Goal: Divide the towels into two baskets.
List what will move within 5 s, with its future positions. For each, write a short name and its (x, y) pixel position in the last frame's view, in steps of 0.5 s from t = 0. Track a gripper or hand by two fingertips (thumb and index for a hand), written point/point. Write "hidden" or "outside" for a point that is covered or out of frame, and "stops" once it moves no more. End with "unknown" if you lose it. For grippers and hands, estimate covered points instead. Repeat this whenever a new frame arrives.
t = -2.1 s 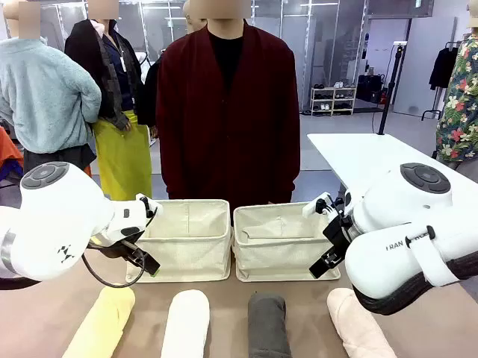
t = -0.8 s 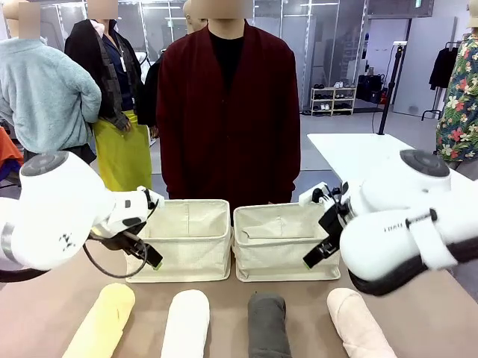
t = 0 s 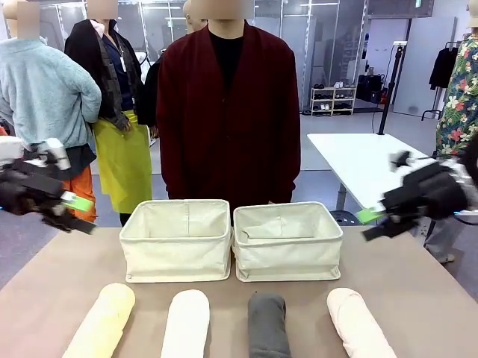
hand on the left: outside outside outside (187, 201)/(178, 208) (183, 193)/(175, 205) (178, 185)/(170, 201) (175, 184)/(167, 201) (170, 186)/(164, 203) (170, 189)/(165, 207) stops
robot's left gripper: (94, 212)/(98, 230) outside outside outside outside outside outside (8, 247)/(4, 263) (55, 267)/(38, 275) (90, 274)/(67, 279) (104, 283)/(77, 288)
robot's right gripper: (360, 236)/(356, 219) (471, 232)/outside outside stops

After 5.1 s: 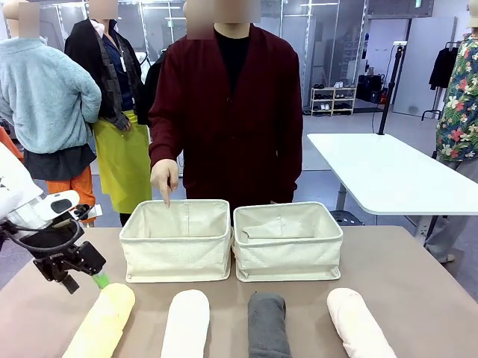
yellow rolled towel: (99, 325) (99, 325) (101, 327) (103, 327) (102, 322) (87, 301) (63, 322) (63, 316) (112, 257) (157, 216) (177, 219)
robot's left gripper: (105, 287)/(77, 291) (112, 302)/(83, 305) (119, 315)/(88, 319) (119, 330)/(109, 331) (121, 320)/(116, 321) (117, 289)/(108, 286) (84, 342)/(91, 326) (85, 340)/(92, 324) (143, 257)/(151, 242) (177, 220)/(184, 210) (183, 221)/(191, 207)

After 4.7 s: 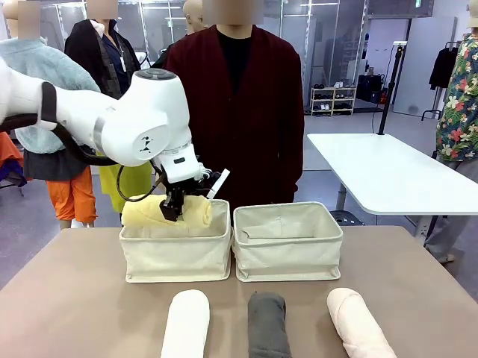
yellow rolled towel: (167, 212) (184, 223) (196, 230) stops
hand on the left: outside outside outside outside outside outside outside outside (196, 209)/(187, 216) (193, 203)/(186, 210) (191, 186)/(182, 197)
robot's left gripper: (182, 219)/(188, 209) (183, 223)/(194, 203) (178, 223)/(190, 201) (179, 225)/(189, 202) (179, 225)/(190, 202) (167, 220)/(173, 199) (116, 213)/(120, 202) (8, 237)/(25, 237) outside stops

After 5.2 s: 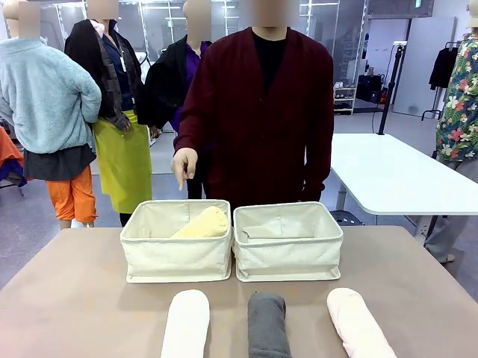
white rolled towel: (186, 328) (186, 328) (186, 328) (186, 328) (186, 328) (186, 328) (189, 329) (192, 325) (172, 307) (131, 297) (132, 267)
hand on the left: (190, 177)/(181, 190) (193, 188)/(182, 204) (189, 186)/(178, 203) (182, 185)/(173, 203) (178, 186)/(170, 205) (177, 186)/(170, 205) stops
robot's left gripper: outside outside outside/(1, 273) (86, 257)/(84, 269) (154, 281)/(135, 290) (181, 300)/(157, 312) (197, 331)/(181, 340) (196, 334)/(193, 336) (190, 301)/(182, 302) (140, 295)/(137, 285) (143, 263)/(146, 249)

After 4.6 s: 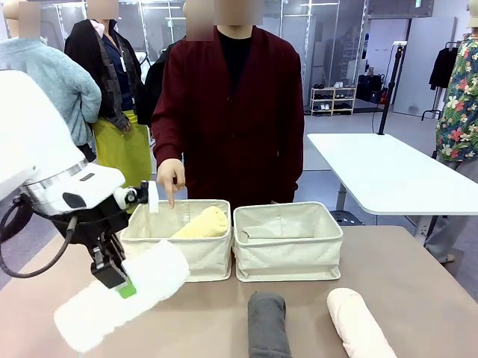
white rolled towel: (122, 295) (134, 260) (146, 225) (166, 201) (167, 207) (166, 223) stops
hand on the left: (180, 187)/(173, 208) (181, 187)/(173, 208) (181, 187)/(173, 207) (182, 187)/(174, 207) (184, 187)/(176, 207) (187, 181)/(178, 199) (186, 202)/(178, 212) outside outside outside outside
robot's left gripper: (133, 293)/(132, 282) (142, 264)/(145, 251) (149, 230)/(154, 216) (168, 202)/(171, 191) (168, 210)/(171, 195) (168, 215)/(172, 195) (163, 214)/(167, 189) (167, 216)/(171, 191) (169, 214)/(172, 189) (132, 202)/(131, 187) (17, 229)/(22, 224)

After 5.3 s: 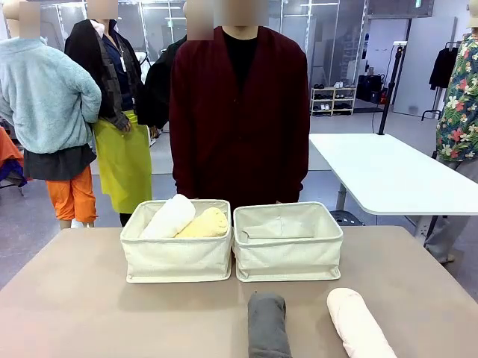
pale pink rolled towel: (360, 327) (360, 327) (360, 327) (360, 327) (360, 327) (360, 327) (360, 327) (360, 327) (358, 328) (350, 329) (346, 329)
hand on the left: outside (205, 212)/(198, 219) (206, 210)/(199, 218) (204, 210)/(197, 217) (200, 211)/(193, 218) (194, 213)/(187, 220) outside outside outside outside outside
hand on the right: outside (282, 177)/(287, 187) (285, 177)/(293, 193) (287, 181)/(297, 200) (283, 184)/(293, 203) (281, 185)/(292, 204) stops
robot's left gripper: outside (0, 242)/(8, 259) (4, 243)/(11, 259) stops
robot's right gripper: outside outside outside outside outside (472, 256)/(462, 223) (429, 275)/(402, 250) (399, 302)/(368, 283) (379, 313)/(346, 298) (350, 323)/(338, 318) (337, 320)/(336, 319)

